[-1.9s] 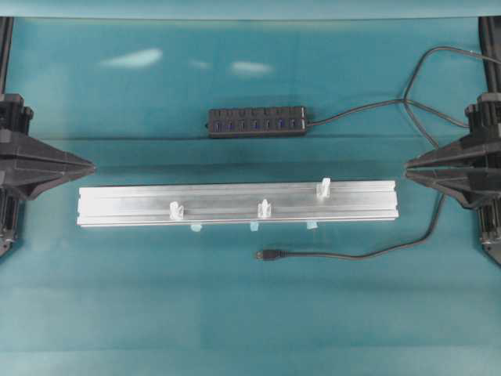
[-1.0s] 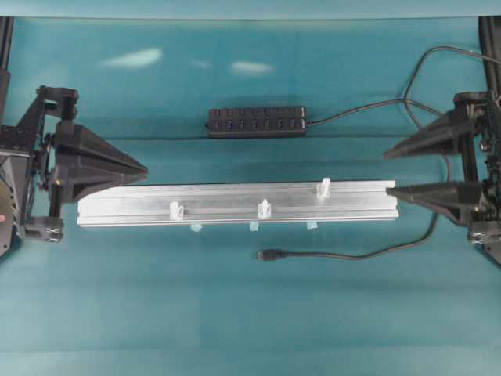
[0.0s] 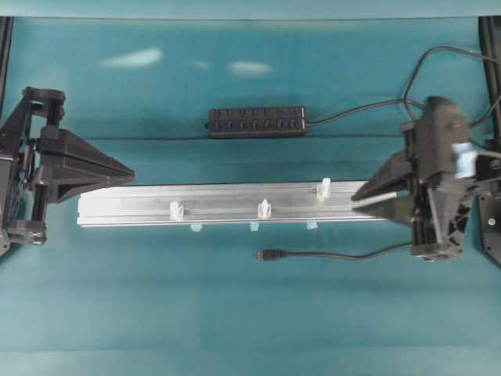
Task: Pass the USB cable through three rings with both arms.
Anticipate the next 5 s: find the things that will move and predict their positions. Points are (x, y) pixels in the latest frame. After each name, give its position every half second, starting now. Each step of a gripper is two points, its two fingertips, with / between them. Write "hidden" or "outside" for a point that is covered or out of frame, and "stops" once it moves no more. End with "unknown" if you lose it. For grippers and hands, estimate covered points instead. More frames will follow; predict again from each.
robot's left gripper: (134, 174)/(134, 175) (131, 164)/(127, 198) (124, 164)/(120, 199) (122, 165)/(118, 200) (122, 160)/(119, 194) (123, 157)/(119, 192) (123, 158)/(119, 192) (123, 157)/(119, 192) stops
robot's right gripper: (356, 209)/(356, 200) (330, 246)/(328, 203) (310, 261)/(310, 222) (303, 263)/(303, 226) (299, 271)/(298, 235) (289, 270)/(288, 242) (292, 270)/(291, 243) (294, 267)/(294, 245) (296, 259)/(296, 258) stops

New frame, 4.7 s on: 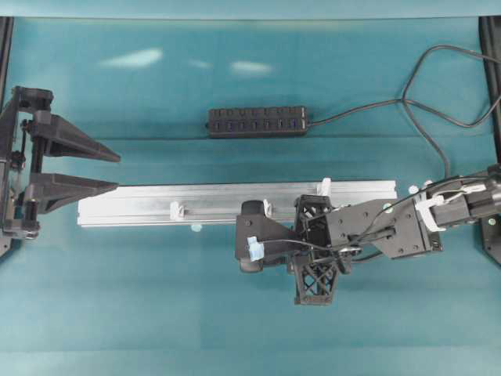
black USB cable: (427, 138) (430, 134) (432, 130) (435, 119) (438, 108) (437, 104) (436, 102) (435, 101) stops
robot's left gripper: (123, 156)/(120, 191) (120, 152)/(117, 187) (120, 150)/(117, 186) (120, 150)/(117, 186) (118, 149)/(115, 185) (118, 149)/(115, 184) (120, 149)/(117, 185) (121, 149)/(117, 185) (131, 152)/(129, 188) (162, 142)/(161, 200) (205, 145)/(206, 198)
robot's right gripper: (297, 259)/(296, 258) (304, 254)/(304, 253) (319, 233)/(319, 232) (360, 195)/(359, 194) (399, 172)/(399, 171) (407, 170)/(407, 169) (389, 178)/(389, 177) (373, 181)/(373, 181) (361, 184)/(361, 183) (352, 184)/(352, 183) (347, 188)/(347, 187)

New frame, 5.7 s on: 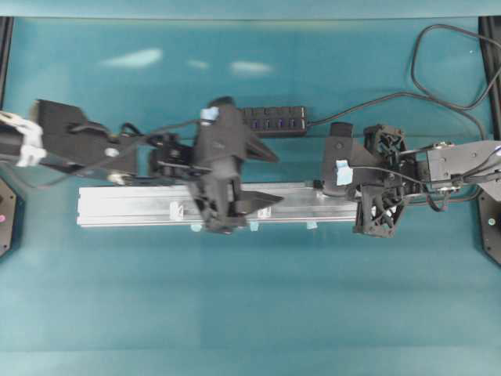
robot's left gripper: (281, 158)/(286, 207) (300, 168)/(306, 213) (311, 172)/(317, 216) (313, 168)/(321, 210) (316, 173)/(323, 208) (318, 185)/(320, 198) (318, 187)/(320, 200) (313, 183)/(315, 196) (310, 179)/(311, 193) (305, 177)/(305, 191) (304, 178)/(304, 191)
robot's right gripper: (342, 190)/(342, 189) (337, 190)/(337, 189) (336, 191)/(336, 190) (335, 191)/(335, 190) (335, 191)/(335, 190) (335, 192)/(335, 191) (335, 195)/(335, 192) (344, 212)/(347, 164) (331, 207)/(333, 164) (310, 205)/(312, 163) (306, 181)/(306, 178)

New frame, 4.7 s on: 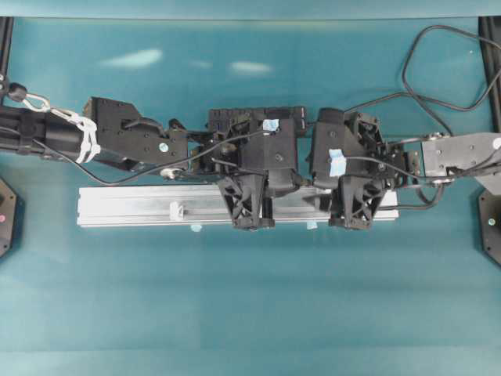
robot's left gripper: (304, 178)/(304, 192) (303, 178)/(304, 191) (298, 174)/(299, 196) (268, 161)/(269, 206) (250, 153)/(250, 200) (222, 149)/(222, 197) (209, 149)/(209, 197) (205, 148)/(204, 197) (205, 147)/(205, 195) (205, 146)/(205, 194) (203, 158)/(203, 205)
robot's right gripper: (306, 195)/(308, 165) (306, 182)/(306, 179) (306, 185)/(306, 183) (307, 189)/(307, 187) (308, 203)/(308, 202) (302, 205)/(302, 203) (284, 206)/(284, 204) (292, 207)/(292, 205) (290, 215)/(290, 213) (274, 213)/(274, 211) (271, 214)/(271, 212)

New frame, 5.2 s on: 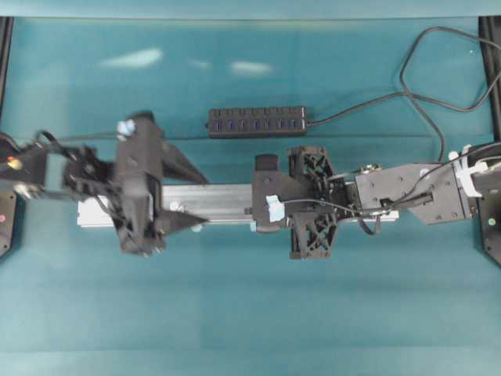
black USB cable: (416, 105) (416, 105) (416, 105) (416, 105) (416, 105) (415, 104) (412, 104) (402, 106) (395, 107) stops
robot's left gripper: (210, 181)/(210, 225) (231, 200)/(232, 242) (248, 189)/(252, 228) (260, 193)/(264, 226) (262, 207)/(263, 220) (258, 207)/(259, 219) (237, 202)/(238, 215) (219, 196)/(220, 210) (216, 195)/(217, 208) (214, 194)/(215, 207) (214, 188)/(216, 211)
robot's right gripper: (271, 214)/(270, 212) (268, 215)/(268, 213) (268, 215)/(268, 214) (268, 216)/(268, 214) (268, 216)/(268, 214) (271, 220)/(271, 211) (265, 236)/(264, 190) (238, 226)/(239, 180) (224, 217)/(225, 192) (223, 207)/(223, 205) (225, 205)/(225, 204)

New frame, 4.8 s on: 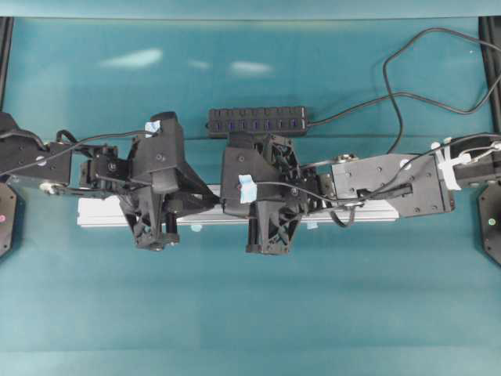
black USB cable: (395, 107) (397, 107) (398, 107) (398, 107) (394, 107) (388, 108) (386, 108) (380, 110) (379, 110) stops
robot's left gripper: (214, 194)/(215, 207) (210, 172)/(214, 219) (148, 168)/(149, 214) (120, 168)/(120, 214) (119, 168)/(119, 215) (117, 167)/(117, 213) (117, 167)/(117, 213) (117, 169)/(116, 215) (130, 188)/(129, 233) (149, 194)/(149, 236) (161, 194)/(162, 235)
robot's right gripper: (224, 206)/(224, 205) (225, 206)/(225, 204) (222, 208)/(222, 206) (217, 209)/(217, 207) (212, 218)/(212, 216) (202, 213)/(202, 212) (195, 212)/(195, 211) (185, 213)/(185, 212) (183, 211)/(184, 210) (182, 214)/(182, 213) (180, 214)/(180, 213)

